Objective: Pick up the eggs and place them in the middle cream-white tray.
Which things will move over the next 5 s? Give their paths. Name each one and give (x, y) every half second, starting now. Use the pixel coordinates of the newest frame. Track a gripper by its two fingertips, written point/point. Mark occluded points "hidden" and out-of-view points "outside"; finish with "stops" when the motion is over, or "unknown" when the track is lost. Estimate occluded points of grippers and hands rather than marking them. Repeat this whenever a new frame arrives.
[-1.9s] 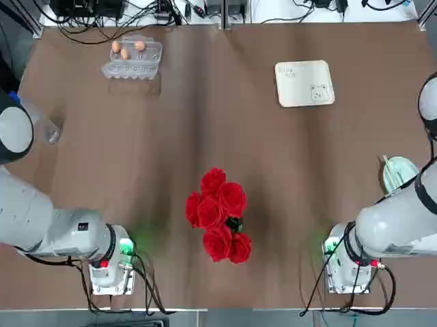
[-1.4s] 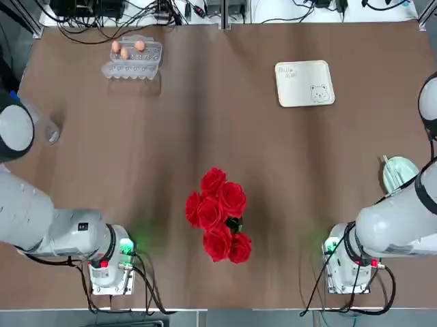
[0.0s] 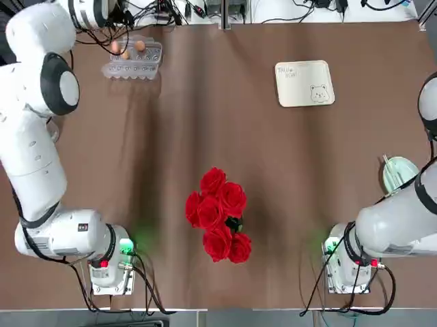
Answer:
brown egg: (139, 46) (139, 46) (139, 46) hidden hidden (139, 30) (163, 32) (203, 45) (229, 64) (232, 83) (233, 97)
left gripper: (117, 26)/(131, 25) (128, 33)/(141, 31) (133, 44)/(145, 42) (134, 48)/(144, 46) (134, 46)/(144, 44) (134, 37)/(144, 35) (158, 34)/(169, 31) (197, 47)/(208, 42) (224, 66)/(235, 60) (227, 84)/(238, 78) (226, 93)/(238, 85)

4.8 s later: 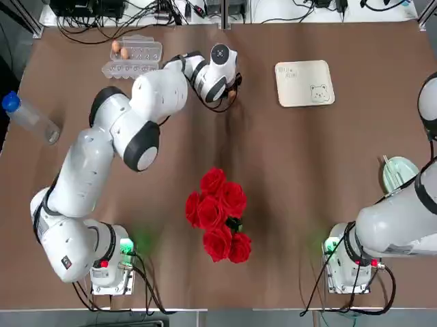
brown egg: (232, 94) (233, 102) (233, 104) (233, 103) (234, 97) stops
brown egg: (124, 53) (124, 53) hidden hidden (124, 53) (124, 53) (124, 53) (124, 54) (123, 53) (122, 45) (123, 32)
left gripper: (227, 95)/(238, 89) (225, 91)/(240, 80) (212, 76)/(230, 62) (193, 54)/(212, 38) (153, 33)/(173, 24) (115, 26)/(133, 21) (115, 41)/(130, 37) (117, 48)/(130, 45) (119, 53)/(130, 51) (117, 45)/(128, 43) (118, 34)/(129, 30)
right gripper: outside outside outside (328, 29)/(349, 22) (288, 57)/(305, 46) (270, 72)/(285, 59) (249, 86)/(260, 70) (239, 93)/(250, 79) (232, 100)/(241, 87) (232, 103)/(240, 91) (232, 104)/(240, 92)

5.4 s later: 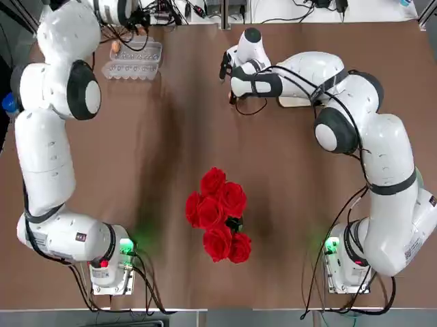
brown egg: (234, 96) hidden hidden (236, 97) (242, 91) (259, 76) (277, 61) (302, 52) (323, 50) (335, 58) (331, 65)
brown egg: (141, 29) (150, 31) (155, 31) (155, 31) (156, 31) (158, 31) (164, 33) (189, 45) (209, 60) (224, 82) (230, 90)
left gripper: (136, 31)/(147, 28) (145, 33)/(156, 29) (150, 33)/(161, 29) (150, 32)/(160, 29) (150, 32)/(161, 28) (152, 32)/(163, 28) (159, 35)/(169, 30) (183, 47)/(194, 42) (204, 63)/(214, 57) (220, 83)/(229, 77) (225, 92)/(235, 85)
right gripper: (232, 104)/(239, 92) (231, 104)/(238, 92) (231, 103)/(238, 92) (232, 102)/(239, 93) (238, 96)/(245, 86) (253, 81)/(262, 71) (271, 67)/(279, 57) (295, 57)/(304, 47) (315, 54)/(324, 45) (328, 61)/(338, 52) (324, 67)/(334, 60)

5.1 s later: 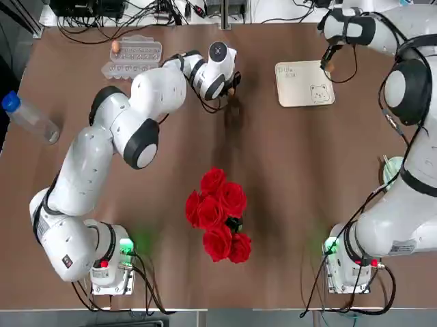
brown egg: (329, 67) (326, 70) (326, 72) stops
left gripper: (226, 93)/(236, 87) (225, 95)/(236, 89) (221, 87)/(236, 77) (194, 62)/(211, 51) (159, 38)/(177, 29) (113, 29)/(130, 25) (107, 39)/(122, 36) (108, 46)/(121, 43) (109, 48)/(120, 46) (109, 50)/(120, 47) (114, 39)/(124, 36)
right gripper: (323, 68)/(333, 62) (321, 71)/(329, 65) (320, 74)/(329, 68) (319, 75)/(329, 69) (319, 76)/(328, 69) (319, 76)/(328, 69) (319, 76)/(328, 69) (318, 77)/(328, 68) (318, 77)/(329, 65) (318, 74)/(329, 60) (305, 71)/(315, 60)

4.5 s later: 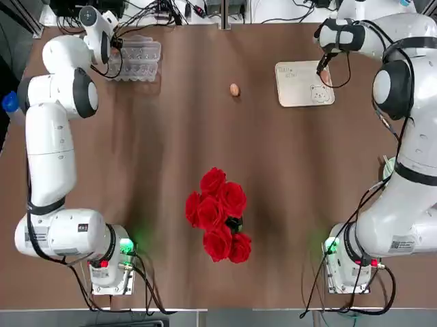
brown egg: (114, 49) (118, 38) (123, 27) (147, 26) (162, 27) (166, 30) stops
left gripper: (109, 50)/(120, 47) (114, 39)/(124, 36) (118, 29)/(128, 25) (141, 28)/(152, 23) (156, 29)/(167, 25) (161, 32)/(171, 27) stops
right gripper: (318, 74)/(329, 60) (305, 71)/(315, 60) (292, 68)/(302, 59) (265, 76)/(276, 70) (244, 81)/(256, 76) (234, 86)/(246, 83) (230, 91)/(243, 87) (229, 91)/(242, 88) (229, 90)/(240, 89) stops

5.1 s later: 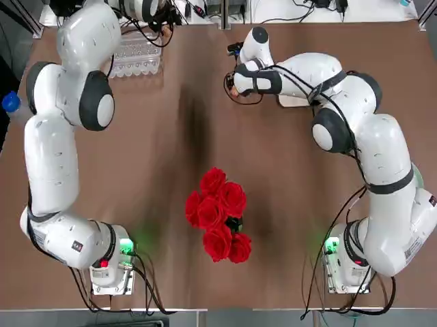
brown egg: (235, 91) (236, 91) (236, 91) (241, 88) (252, 81) (273, 69) (302, 63) (310, 67) (310, 72) stops
brown egg: (166, 30) (166, 30) (166, 30) (166, 30) (166, 30) (178, 38) (208, 57) (224, 74) (229, 84) (230, 87) (229, 88)
left gripper: (160, 32)/(171, 27) (160, 32)/(171, 27) (160, 32)/(171, 27) (160, 32)/(171, 27) (161, 32)/(172, 28) (173, 41)/(184, 35) (202, 60)/(213, 54) (219, 77)/(229, 70) (225, 86)/(234, 80) (221, 81)/(233, 72) (216, 73)/(231, 61)
right gripper: (230, 89)/(240, 92) (231, 89)/(241, 92) (231, 89)/(241, 92) (236, 87)/(246, 88) (247, 79)/(257, 78) (268, 69)/(279, 66) (296, 63)/(307, 59) (304, 67)/(315, 64) (304, 72)/(316, 68) stops

